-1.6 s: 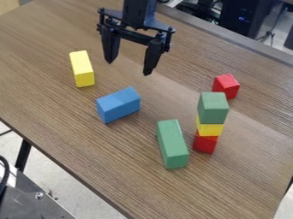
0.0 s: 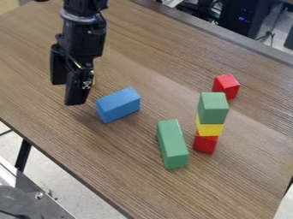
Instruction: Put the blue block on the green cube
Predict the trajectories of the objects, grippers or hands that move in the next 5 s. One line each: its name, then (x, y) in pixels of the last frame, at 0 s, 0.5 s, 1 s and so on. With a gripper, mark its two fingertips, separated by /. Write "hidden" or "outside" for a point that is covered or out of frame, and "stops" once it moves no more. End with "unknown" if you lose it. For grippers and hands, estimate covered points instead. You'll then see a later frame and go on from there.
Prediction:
blue rectangular block: (118, 105) (119, 106) (121, 105) (122, 102) (129, 72) (142, 39) (174, 25) (197, 40) (213, 52) (214, 63) (211, 76)
black robot gripper: (59, 83)/(74, 104) (106, 92)/(123, 116) (103, 88)/(118, 111) (108, 92)/(122, 107) (112, 66)/(130, 78) (121, 35)/(143, 46) (150, 18)/(174, 33) (174, 30)/(197, 47) (194, 41)/(215, 59) (194, 51)/(215, 69) (192, 64)/(214, 82)

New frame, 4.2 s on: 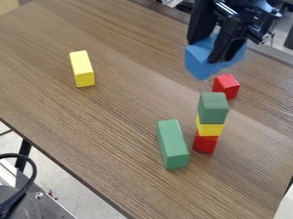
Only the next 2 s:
blue rectangular block: (215, 55) (213, 68) (211, 78) (211, 81) (211, 85)
black robot gripper: (195, 43)/(216, 62) (193, 57)/(215, 75) (192, 66)/(214, 84) (193, 70)/(215, 88) (194, 74)/(215, 93)

